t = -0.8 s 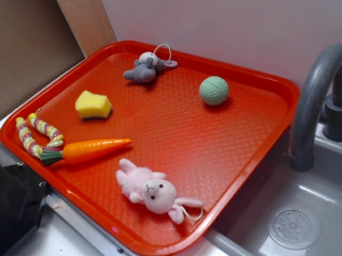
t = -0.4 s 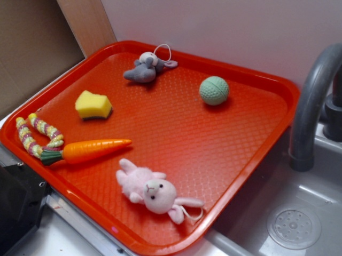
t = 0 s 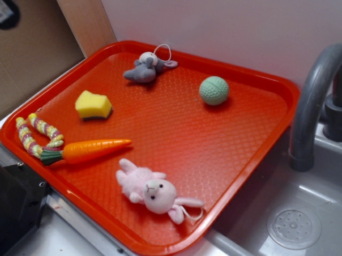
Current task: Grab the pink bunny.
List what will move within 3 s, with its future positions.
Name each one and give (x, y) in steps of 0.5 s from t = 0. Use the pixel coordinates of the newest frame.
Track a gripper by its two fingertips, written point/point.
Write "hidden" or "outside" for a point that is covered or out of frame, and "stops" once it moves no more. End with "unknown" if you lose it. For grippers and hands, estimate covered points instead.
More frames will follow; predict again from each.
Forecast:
pink plush bunny: (152, 190) (152, 190) (152, 189) (153, 185) (154, 181) (119, 104) (84, 28)
black robot gripper: outside outside (104, 178)/(144, 130) (125, 191)/(156, 152) (145, 204)/(167, 174) (126, 125)/(123, 98) (106, 47)/(80, 22)

